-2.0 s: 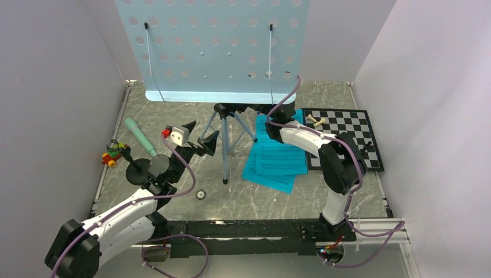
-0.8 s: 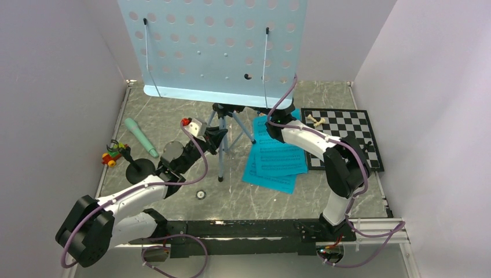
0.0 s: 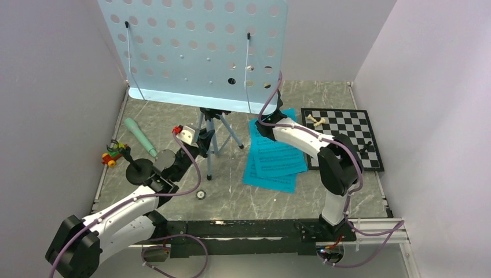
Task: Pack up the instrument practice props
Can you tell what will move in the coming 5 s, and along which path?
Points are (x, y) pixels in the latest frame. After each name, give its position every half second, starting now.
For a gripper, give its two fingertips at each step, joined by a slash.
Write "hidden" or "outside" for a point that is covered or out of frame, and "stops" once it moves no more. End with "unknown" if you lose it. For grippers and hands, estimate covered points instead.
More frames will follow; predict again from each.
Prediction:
light blue music stand: (196, 81) (198, 82) (206, 78) (214, 74) (215, 74) (214, 72) (212, 71) (209, 74) (208, 80) (208, 89) (213, 99)
robot's left gripper: (210, 127)/(212, 128) (193, 121)/(211, 128) (196, 117)/(216, 128) (206, 111)/(222, 125) (214, 107)/(228, 121) (222, 106)/(233, 119) (230, 111)/(235, 120) (223, 115)/(229, 122) (215, 123)/(222, 130) (220, 140)/(227, 145) (223, 151)/(230, 154)
robot's right gripper: (197, 102)/(198, 97) (197, 103)/(198, 99) (206, 100)/(207, 96) (214, 95)/(214, 91) (212, 95)/(213, 91) (212, 95)/(213, 91) (212, 94)/(213, 91) (208, 92)/(209, 90) (199, 98)/(199, 96) (204, 113)/(204, 113) (209, 124)/(210, 124)

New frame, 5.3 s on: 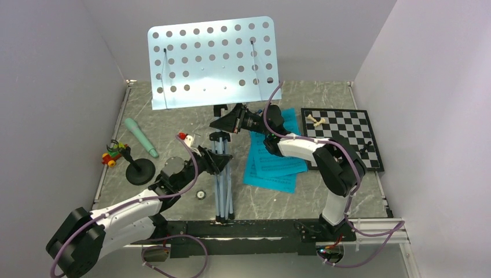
light blue music stand: (216, 104) (212, 103) (206, 109) (212, 119) (213, 126) (218, 132) (223, 138) (227, 143) (229, 145) (232, 146) (236, 149)
robot's left gripper: (223, 151)/(231, 154) (219, 149)/(228, 152) (218, 156)/(227, 158) (220, 163)/(229, 165) (220, 164)/(229, 164) (221, 164)/(230, 164) (221, 165)/(230, 165) (223, 167)/(231, 167) (223, 166)/(230, 167) (225, 165)/(226, 165) (224, 165)/(225, 165)
robot's right gripper: (209, 125)/(210, 125) (207, 123)/(208, 124) (203, 130)/(205, 131) (207, 137)/(208, 138) (209, 138)/(211, 140) (213, 139)/(214, 141) (216, 143)/(218, 145) (220, 147)/(222, 150) (225, 148)/(229, 155) (234, 160)/(241, 167) (250, 154)/(256, 162)

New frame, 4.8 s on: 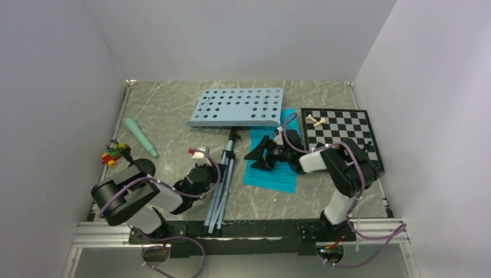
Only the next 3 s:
robot's left gripper: (225, 165)/(226, 165) (224, 166)/(225, 166) (226, 165)/(231, 165) (223, 164)/(235, 166) (202, 161)/(221, 163) (181, 157)/(203, 155) (171, 156)/(195, 150)
robot's right gripper: (245, 157)/(251, 165) (259, 144)/(267, 151) (269, 147)/(281, 150) (273, 150)/(286, 151) (281, 146)/(297, 148) (285, 143)/(303, 147) (285, 136)/(305, 141)

